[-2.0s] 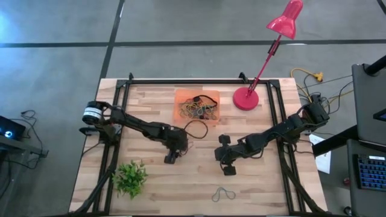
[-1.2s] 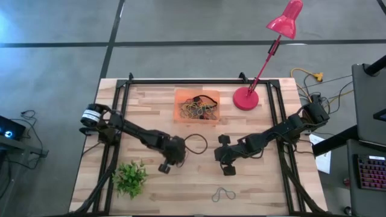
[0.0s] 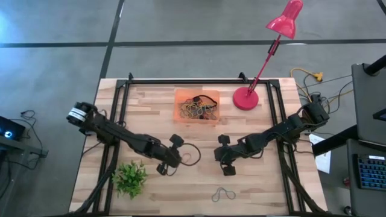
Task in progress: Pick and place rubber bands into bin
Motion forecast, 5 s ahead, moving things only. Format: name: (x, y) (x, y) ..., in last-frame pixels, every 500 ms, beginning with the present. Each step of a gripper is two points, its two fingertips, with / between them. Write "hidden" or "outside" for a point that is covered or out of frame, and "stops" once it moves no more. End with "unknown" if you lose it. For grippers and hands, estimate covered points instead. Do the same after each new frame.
red rubber band: (184, 159) (185, 154) (185, 145) (190, 138) (190, 139) hidden hidden hidden hidden (189, 146) (189, 146)
robot's left gripper: (181, 159)/(181, 159) (186, 146)/(186, 146) (190, 129)/(190, 129) (191, 103)/(191, 103) (194, 129)/(194, 129) (194, 138)/(194, 138) (193, 131)/(193, 131) (191, 132)/(191, 132) (187, 140)/(187, 140) (185, 151)/(185, 151) (190, 133)/(190, 133)

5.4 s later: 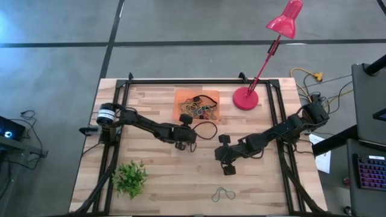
red rubber band: (189, 146) (189, 146) (190, 150) (191, 154) (191, 156) stops
robot's left gripper: (191, 130)/(191, 130) (188, 135)/(188, 135) (186, 146)/(186, 146) (185, 154)/(185, 154) (187, 153)/(184, 158) (186, 155)/(183, 161) (186, 157)/(183, 162) (183, 158)/(180, 163) (180, 154)/(176, 159) (177, 152)/(176, 153) (183, 149)/(183, 149)

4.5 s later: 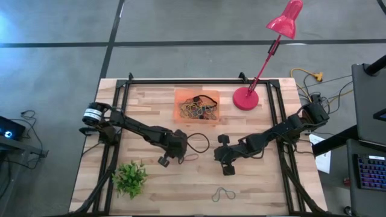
red rubber band: (189, 157) (189, 157) (185, 129) (190, 112) (195, 107) (199, 111) stops
robot's left gripper: (177, 152)/(176, 153) (183, 149)/(183, 149) (190, 121)/(190, 121) (191, 96)/(191, 96) (194, 96)/(194, 96) (197, 92)/(198, 98) (194, 94)/(195, 101) (189, 107)/(190, 115) (177, 109)/(178, 118) (173, 109)/(174, 118) (174, 110)/(174, 119)
robot's right gripper: (214, 159)/(214, 157) (214, 159)/(214, 157) (214, 159)/(214, 157) (214, 159)/(213, 157) (214, 159)/(214, 157) (214, 159)/(214, 157) (215, 162)/(214, 160) (222, 183)/(222, 181) (228, 194)/(227, 190) (230, 201)/(227, 193) (235, 202)/(232, 194)

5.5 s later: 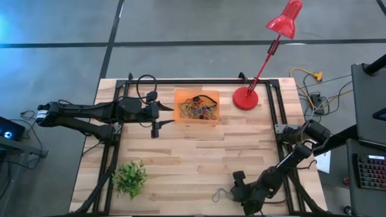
grey-blue rubber band: (224, 194) (224, 194) (221, 188) (219, 185) (219, 184) (219, 184) (218, 183) (214, 179) (207, 165) (198, 133) (195, 113)
robot's right gripper: (232, 195)/(230, 187) (230, 191)/(229, 187) (224, 182)/(224, 182) (221, 169)/(221, 169) (223, 176)/(223, 176) (219, 184)/(217, 178) (217, 183)/(216, 177) (216, 178)/(216, 178) (207, 162)/(207, 162) (201, 129)/(201, 129) (201, 107)/(201, 107)

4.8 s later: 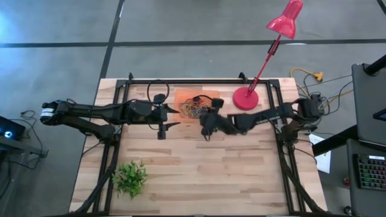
robot's left gripper: (180, 112)/(180, 121) (180, 112)/(180, 121) (180, 112)/(181, 121) (177, 107)/(179, 116) (166, 107)/(168, 115) (157, 111)/(159, 119) (155, 116)/(155, 124) (153, 116)/(154, 124) (152, 116)/(152, 124) (151, 117)/(152, 126) (153, 120)/(153, 128)
robot's right gripper: (202, 111)/(202, 111) (200, 111)/(201, 107) (198, 116)/(200, 109) (213, 119)/(215, 112) (232, 120)/(233, 113) (237, 122)/(237, 115) (237, 129)/(236, 123) (239, 132)/(239, 126) (242, 132)/(242, 125) (247, 131)/(247, 125) (247, 132)/(246, 126)

